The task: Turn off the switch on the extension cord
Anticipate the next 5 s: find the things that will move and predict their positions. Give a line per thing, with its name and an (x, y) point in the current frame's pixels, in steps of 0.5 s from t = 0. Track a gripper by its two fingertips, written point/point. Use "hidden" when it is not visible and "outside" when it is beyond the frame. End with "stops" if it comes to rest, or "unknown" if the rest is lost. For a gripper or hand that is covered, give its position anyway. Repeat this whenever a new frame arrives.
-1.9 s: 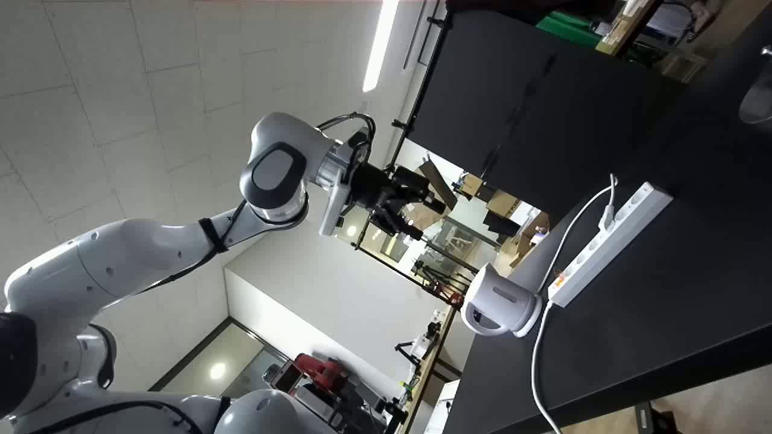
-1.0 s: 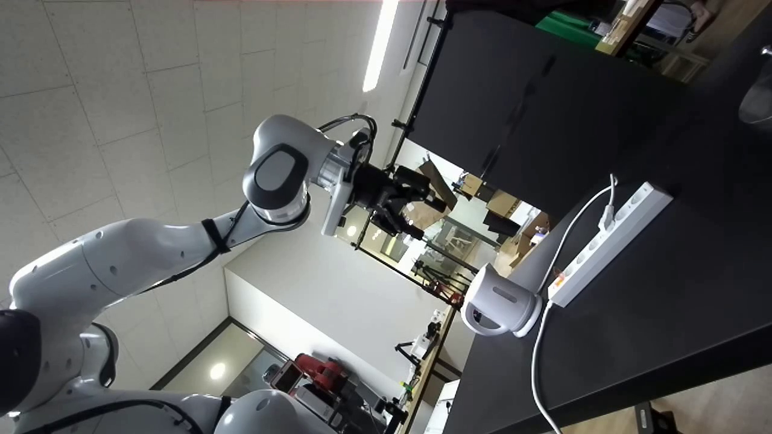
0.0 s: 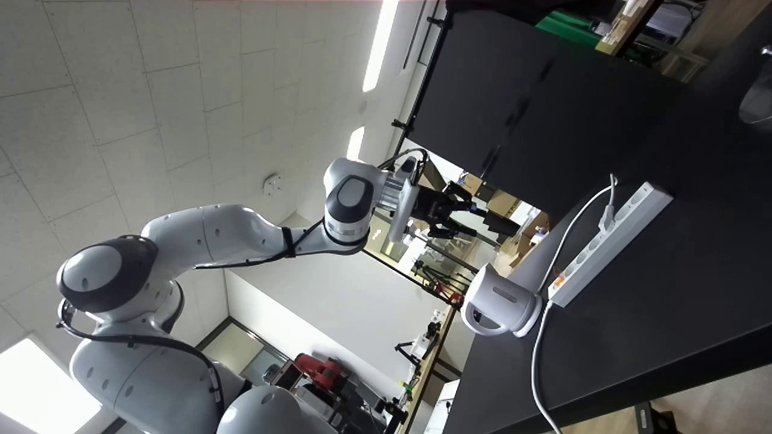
gripper: (485, 213)/(476, 232) (491, 229)/(490, 231) (500, 240)/(500, 241) (501, 240)/(501, 241) (501, 240)/(501, 241) (503, 243)/(503, 243) (520, 256)/(520, 256) (533, 268)/(533, 268) (543, 275)/(543, 275) (551, 278)/(551, 279) (556, 282)/(556, 282)

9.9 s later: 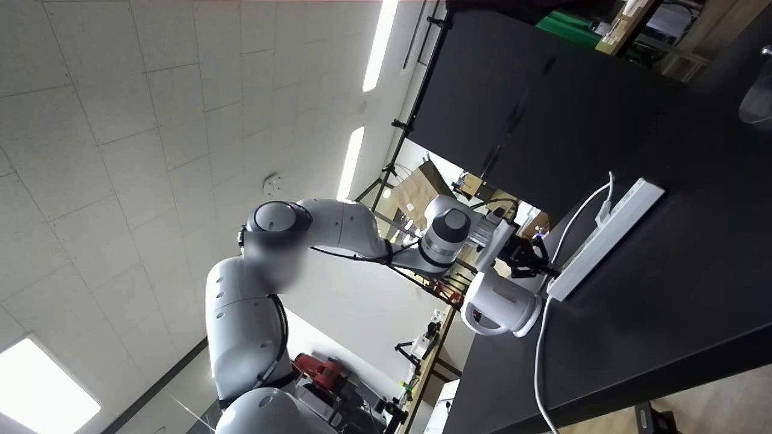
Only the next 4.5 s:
gripper: (560, 275)/(560, 275) (560, 275)/(560, 275) (560, 275)/(560, 275) (561, 275)/(560, 275) (562, 277)/(561, 277) (562, 281)/(562, 281) (561, 286)/(561, 286) (556, 286)/(556, 286) (522, 253)/(521, 258) (511, 226)/(506, 249)

